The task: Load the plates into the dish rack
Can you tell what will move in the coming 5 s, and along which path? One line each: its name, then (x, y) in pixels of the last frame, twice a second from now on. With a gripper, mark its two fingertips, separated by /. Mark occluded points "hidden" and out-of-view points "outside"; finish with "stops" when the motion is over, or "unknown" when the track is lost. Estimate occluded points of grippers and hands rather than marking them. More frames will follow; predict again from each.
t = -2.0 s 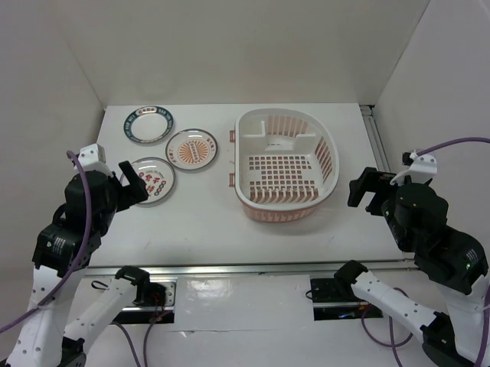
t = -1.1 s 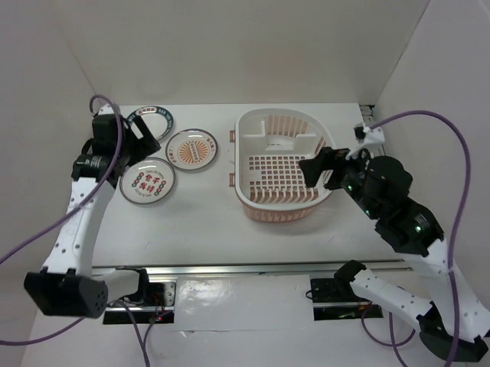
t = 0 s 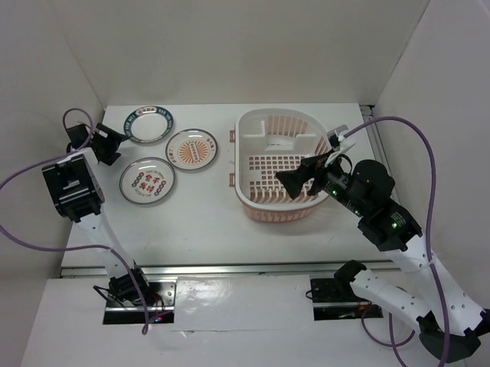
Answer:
green-rimmed plate: (149, 125) (151, 123) (156, 124) (159, 128) (179, 124) (200, 133) (212, 145) (256, 141) (286, 148) (274, 174) (271, 179)
orange sunburst plate: (191, 149) (191, 149) (192, 150) (198, 155) stops
robot's left gripper: (120, 153)/(128, 137) (133, 139)/(139, 128) (139, 132)/(139, 132) (140, 142)/(140, 142) (121, 110)/(122, 110) (180, 143)/(180, 143) (185, 146)/(185, 146) (159, 153)/(178, 149) (152, 163)/(173, 157) stops
robot's right gripper: (277, 172)/(301, 160) (271, 173)/(294, 161) (270, 173)/(293, 161) (262, 175)/(285, 165) (254, 156)/(273, 144) (247, 132)/(262, 117) (231, 141)/(232, 140) (276, 128)/(278, 127) (296, 159)/(299, 159) (286, 175)/(288, 174) (284, 177)/(287, 177)

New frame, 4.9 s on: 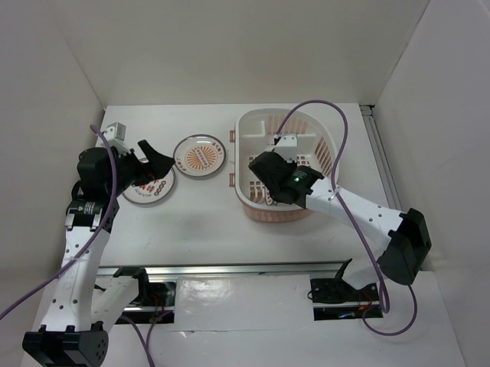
plate with red characters: (147, 180) (147, 180) (147, 180) (147, 180) (147, 180) (147, 180) (149, 177) (143, 178) (154, 140) (194, 147) (201, 150)
robot's left gripper: (152, 164)/(173, 159) (152, 165)/(173, 159) (151, 166)/(173, 160) (146, 174)/(167, 163) (152, 231)/(163, 210) (144, 216)/(148, 195) (143, 205)/(144, 198) (139, 196)/(139, 194) (132, 161)/(133, 159) (165, 156)/(166, 156) (174, 159)/(174, 159)
robot's right gripper: (284, 176)/(286, 176) (282, 178)/(284, 178) (271, 179)/(288, 179) (262, 167)/(292, 168) (262, 160)/(294, 153) (248, 168)/(278, 155) (244, 168)/(274, 155) (245, 169)/(275, 156) (235, 167)/(263, 150) (232, 141)/(255, 127) (224, 146)/(228, 144)

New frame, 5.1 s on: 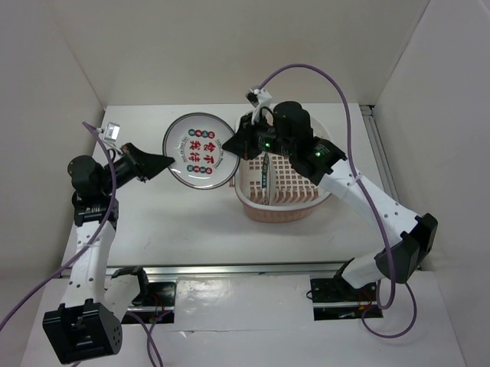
plate with red characters: (201, 151) (278, 134) (304, 151) (299, 167) (290, 176) (287, 178) (284, 179) stops
robot's left gripper: (173, 158)/(174, 158) (155, 161)/(172, 156) (156, 166)/(173, 161) (156, 166)/(173, 161) (156, 167)/(172, 161) (156, 167)/(173, 161) (156, 167)/(172, 161) (155, 167)/(172, 161) (155, 168)/(172, 161) (168, 208)/(178, 190) (173, 181)/(178, 164)
robot's right gripper: (224, 145)/(225, 145) (295, 137)/(297, 137) (328, 155)/(330, 156) (313, 169)/(314, 169) (304, 176)/(306, 176) (301, 178)/(303, 178) (300, 180)/(301, 180) (289, 181)/(307, 183) (282, 175)/(312, 178) (266, 170)/(297, 165) (248, 174)/(277, 162)

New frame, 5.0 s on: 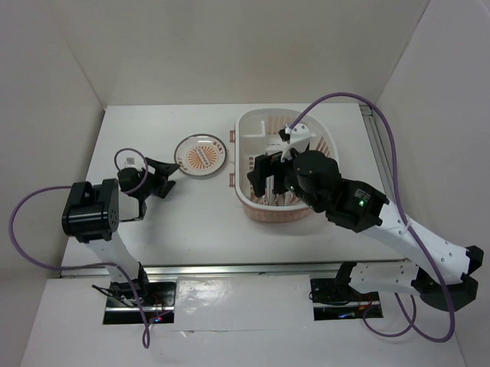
orange sunburst plate: (201, 154) (201, 154) (204, 145) (202, 152) (208, 166) (213, 173) (214, 173) (212, 166) (265, 126) (327, 136) (319, 154)
robot's left gripper: (173, 182)/(178, 166) (181, 166)/(186, 152) (185, 157)/(186, 157) (177, 162)/(177, 161) (175, 169)/(175, 169) (184, 174)/(185, 174) (184, 173)/(184, 173) (183, 167)/(184, 167) (167, 164)/(186, 159) (164, 176)/(185, 171) (165, 177)/(186, 172)
robot's right gripper: (248, 173)/(277, 162) (238, 174)/(266, 161) (242, 174)/(269, 160) (233, 158)/(259, 143) (232, 144)/(251, 133) (220, 166)/(236, 153) (228, 151)/(248, 138) (230, 161)/(232, 159) (280, 128)/(282, 128) (349, 138)/(351, 139) (332, 158)/(334, 159)

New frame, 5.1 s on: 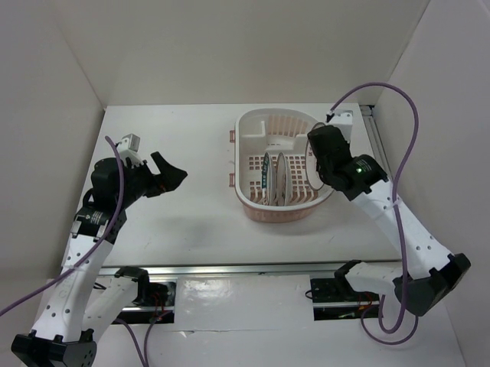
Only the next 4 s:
orange sunburst plate: (316, 157) (306, 170) (303, 176) (299, 179) stops
robot's left gripper: (165, 177)/(186, 172) (165, 177)/(186, 172) (165, 177)/(186, 172) (165, 177)/(186, 172) (165, 178)/(186, 173) (165, 178)/(186, 173) (163, 180)/(184, 175) (143, 191)/(168, 186) (133, 197)/(159, 191)
robot's right gripper: (331, 159)/(333, 159) (318, 170)/(320, 170) (316, 175)/(318, 175) (313, 179)/(315, 179) (304, 180)/(315, 181) (297, 180)/(320, 181) (289, 172)/(321, 173) (319, 182)/(352, 184) (332, 191)/(364, 193)

